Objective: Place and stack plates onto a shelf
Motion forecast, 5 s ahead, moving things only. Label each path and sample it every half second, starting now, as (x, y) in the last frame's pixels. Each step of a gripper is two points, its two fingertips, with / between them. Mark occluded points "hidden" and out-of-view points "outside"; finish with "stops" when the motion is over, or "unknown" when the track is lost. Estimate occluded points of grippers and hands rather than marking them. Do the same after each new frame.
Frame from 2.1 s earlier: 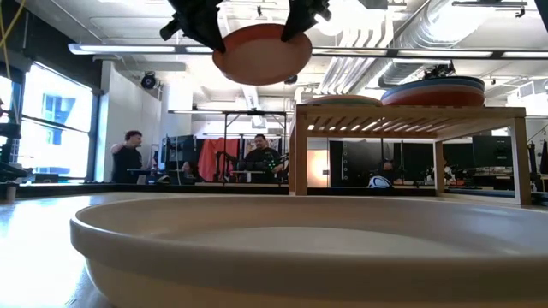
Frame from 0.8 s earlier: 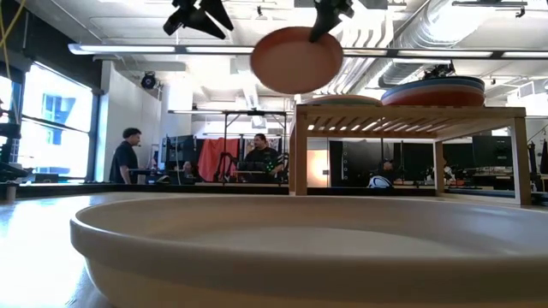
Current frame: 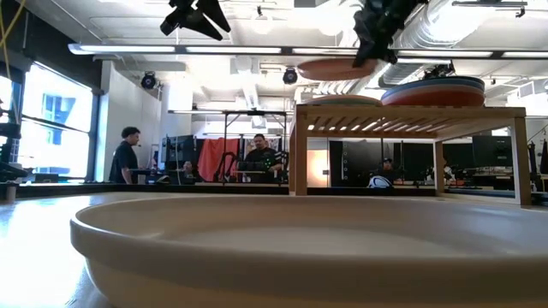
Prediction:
pink plate: (337, 68) (339, 80) (340, 86) (340, 93) (341, 97) stops
robot's left gripper: (223, 39)/(229, 33) (222, 39)/(229, 33) (222, 39)/(229, 33) (222, 39)/(229, 33) (222, 40)/(229, 33) (222, 43)/(228, 36) (216, 68)/(224, 58) (238, 91)/(247, 79) (244, 134)/(253, 121) (240, 168)/(252, 154) (238, 192)/(250, 180)
robot's right gripper: (353, 66)/(353, 66) (353, 84)/(353, 84) (354, 93)/(354, 93) (350, 94)/(351, 94) (350, 93)/(353, 98) (349, 74)/(352, 80) (344, 36)/(345, 46) (341, 25)/(345, 35) (348, 1)/(353, 13) outside/(360, 0) outside/(360, 0)

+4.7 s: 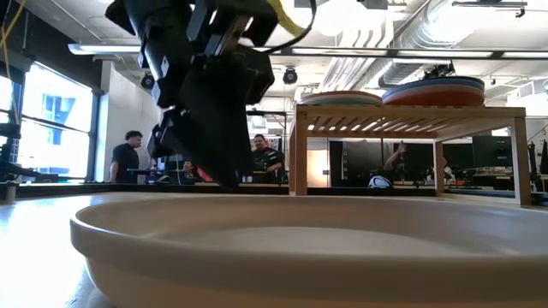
beige plate: (322, 252) (322, 252) (322, 252) (322, 252) (317, 252) (294, 238) (283, 169) (272, 100) (271, 59) (286, 43) (290, 46)
robot's left gripper: (238, 187)/(250, 175) (236, 193)/(248, 181) (233, 194)/(245, 182) (232, 204)/(245, 194) (227, 227)/(238, 220) (233, 213)/(233, 213) (235, 138)/(235, 138) (231, 77)/(231, 77) (239, 59)/(239, 59) (249, 49)/(249, 49) (251, 46)/(252, 46)
robot's right gripper: outside outside/(358, 2) outside/(359, 2) outside/(359, 2) outside/(358, 2) outside/(358, 2) (341, 6)/(347, 15) (330, 16)/(336, 24) (318, 20)/(324, 28) (319, 22)/(324, 29) (320, 36)/(321, 37)

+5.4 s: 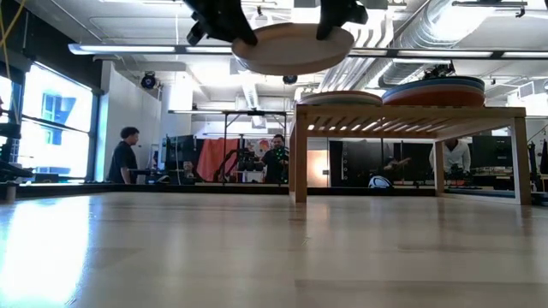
beige plate: (293, 50) (302, 55) (323, 63) (329, 68) (333, 72) (337, 87) (338, 90) (339, 93) stops
robot's left gripper: (254, 47)/(256, 45) (252, 51)/(259, 43) (246, 39)/(252, 31) (246, 39)/(252, 31) (245, 40)/(251, 32) (244, 40)/(250, 33) (244, 41)/(250, 33) (240, 46)/(246, 39) (240, 46)/(246, 39) (230, 29)/(235, 20) (188, 26)/(192, 17)
robot's right gripper: (320, 40)/(320, 40) (327, 47)/(327, 47) (339, 58)/(339, 58) (348, 69)/(348, 69) (354, 76)/(354, 76) (359, 90)/(359, 90) (360, 91)/(360, 91) (359, 91)/(361, 92) (360, 92)/(365, 96) (354, 70)/(357, 77) (348, 9)/(349, 17)

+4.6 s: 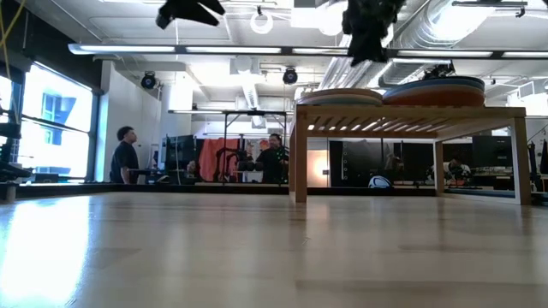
robot's left gripper: (221, 25)/(226, 16) (182, 28)/(185, 18) (173, 43)/(174, 34) (162, 73)/(162, 64) (152, 91)/(151, 83) (151, 98)/(150, 92) stops
robot's right gripper: (349, 60)/(352, 67) outside/(353, 8) outside outside outside outside outside outside outside outside outside

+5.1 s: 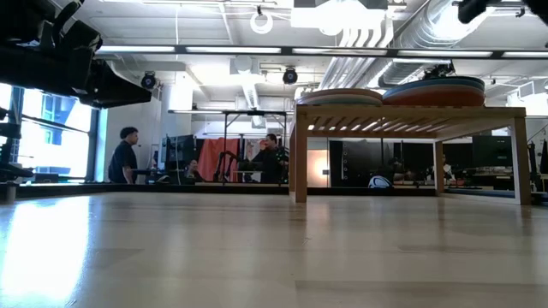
robot's right gripper: outside outside/(439, 2) (433, 54)/(424, 65) (433, 87)/(426, 97) (421, 103)/(419, 113) (425, 99)/(421, 109) (431, 94)/(426, 105) (444, 88)/(436, 100) (445, 91)/(437, 103) (445, 91)/(437, 103) (447, 70)/(439, 84)

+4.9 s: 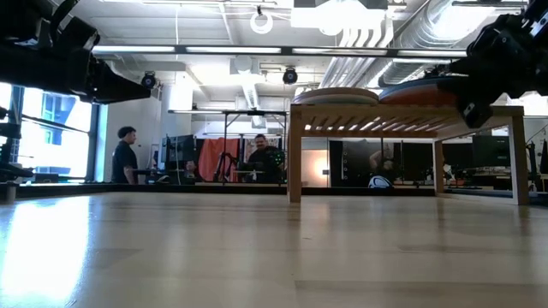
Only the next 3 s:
robot's left gripper: (150, 94)/(151, 93) (148, 82)/(148, 79) stops

